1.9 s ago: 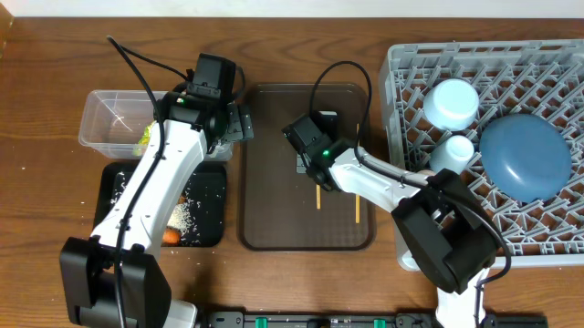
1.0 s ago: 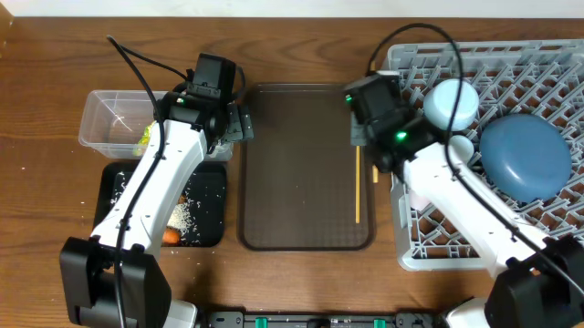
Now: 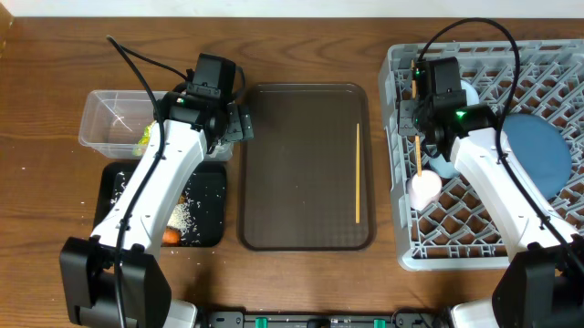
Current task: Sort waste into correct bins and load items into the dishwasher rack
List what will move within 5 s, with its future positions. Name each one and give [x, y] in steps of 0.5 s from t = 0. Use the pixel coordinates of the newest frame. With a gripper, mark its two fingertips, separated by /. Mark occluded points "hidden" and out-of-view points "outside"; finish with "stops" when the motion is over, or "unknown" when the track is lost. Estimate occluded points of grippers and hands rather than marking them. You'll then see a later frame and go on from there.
wooden chopstick: [358, 173] [358, 173] [358, 173] [358, 173] [358, 173] [358, 173] [358, 173] [358, 173] [349, 171] [347, 159] [389, 127]
right gripper: [413, 119]/[419, 119] [408, 116]/[413, 116] [401, 111]/[421, 111] [383, 124]/[402, 125] [364, 137]/[383, 139] [346, 150]/[364, 153] [347, 153]/[365, 155] [349, 155]/[365, 158] [349, 155]/[354, 156] [345, 143]/[350, 143] [389, 114]/[394, 115]

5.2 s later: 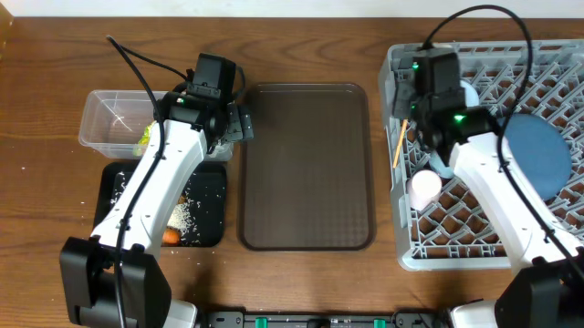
wooden chopstick: [406, 114] [406, 119] [405, 124] stops
right gripper: [406, 103]/[412, 104] [403, 103]/[419, 104] [399, 102]/[426, 103] [397, 102]/[431, 103] [397, 102]/[431, 103] [397, 102]/[431, 103] [411, 79]/[455, 79] [439, 83]/[499, 85] [443, 155]/[505, 158] [431, 180]/[488, 181] [421, 187]/[475, 188]

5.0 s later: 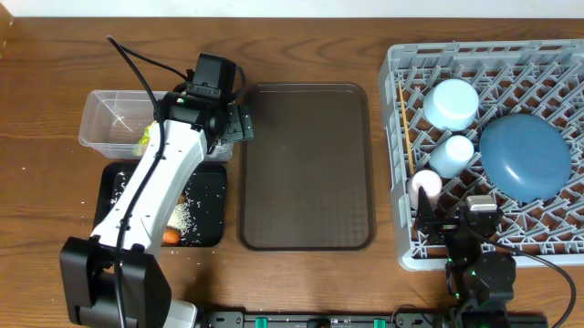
left gripper: [230, 127]/[243, 125] [230, 127]/[243, 125] [230, 127]/[243, 125] [230, 127]/[243, 125] [230, 127]/[243, 125] [230, 127]/[243, 125] [211, 124]/[234, 122] [163, 146]/[206, 143] [137, 167]/[193, 161] [158, 169]/[211, 161] [163, 182]/[214, 175]

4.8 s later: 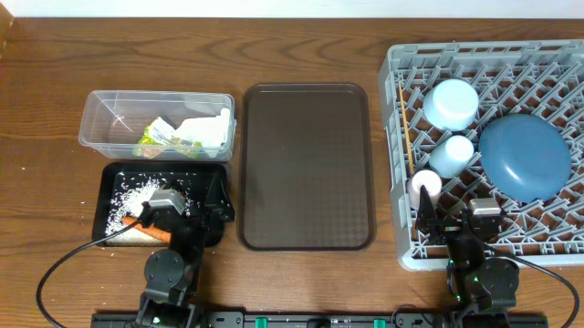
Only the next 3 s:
left gripper: [166, 180]/[217, 171] [158, 184]/[208, 180] [150, 184]/[203, 185] [153, 183]/[206, 186] stops

